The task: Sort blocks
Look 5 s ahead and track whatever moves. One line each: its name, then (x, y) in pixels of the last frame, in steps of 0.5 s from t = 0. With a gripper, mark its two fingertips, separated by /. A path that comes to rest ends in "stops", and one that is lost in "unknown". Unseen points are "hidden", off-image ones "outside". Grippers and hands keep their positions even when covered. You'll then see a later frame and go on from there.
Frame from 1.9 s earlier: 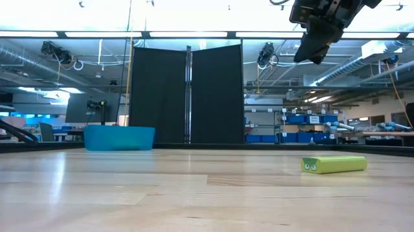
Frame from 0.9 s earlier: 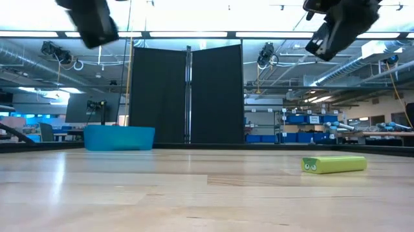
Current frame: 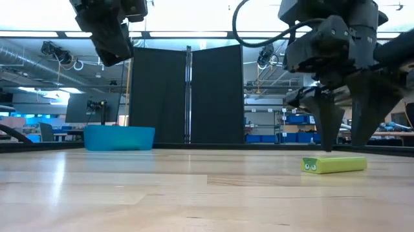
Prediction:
lime green block: (334, 165) (334, 165) (310, 120) (247, 3) hidden hidden hidden hidden (170, 15) (128, 81) (127, 115)
robot's left gripper: (128, 57)/(128, 57) (116, 61)/(115, 60) (141, 49)/(141, 49) outside outside outside outside outside (179, 13)/(180, 6) (136, 85)/(138, 84) (130, 122)/(133, 121)
robot's right gripper: (357, 147)/(328, 150) (368, 170)/(336, 169) (340, 131)/(327, 133) (254, 10)/(253, 20) outside outside outside outside outside/(237, 2) (237, 2)/(237, 3) outside

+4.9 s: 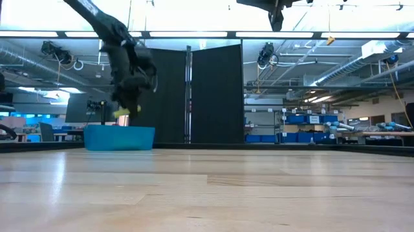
lime green block: (127, 111) (126, 131) (126, 140) stops
robot's left gripper: (133, 116)/(135, 115) (130, 134)/(132, 134) (128, 142)/(130, 142) (145, 125)/(148, 124) (184, 69)/(185, 69) (206, 30)/(206, 30) (208, 15)/(208, 15) (209, 10)/(209, 10) (203, 7)/(203, 7) (164, 14)/(164, 13) (125, 31)/(125, 31)
robot's right gripper: (237, 0)/(237, 0) outside outside/(237, 1) (237, 1)/(237, 3) (237, 4)/(237, 5) (250, 14)/(250, 14) (292, 42)/(292, 42) (311, 62)/(311, 62) (322, 64)/(322, 64) (321, 65)/(321, 66) (320, 68)/(320, 69)

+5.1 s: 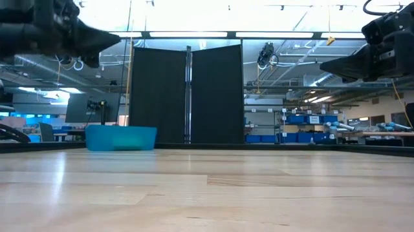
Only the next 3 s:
robot's left gripper: (121, 37)/(121, 37) (113, 67)/(112, 67) (115, 74)/(115, 73) (115, 72)/(115, 72) (116, 65)/(116, 64) stops
robot's right gripper: (320, 68)/(320, 69) (315, 79)/(315, 79) (312, 88)/(312, 88) (311, 82)/(311, 83) stops

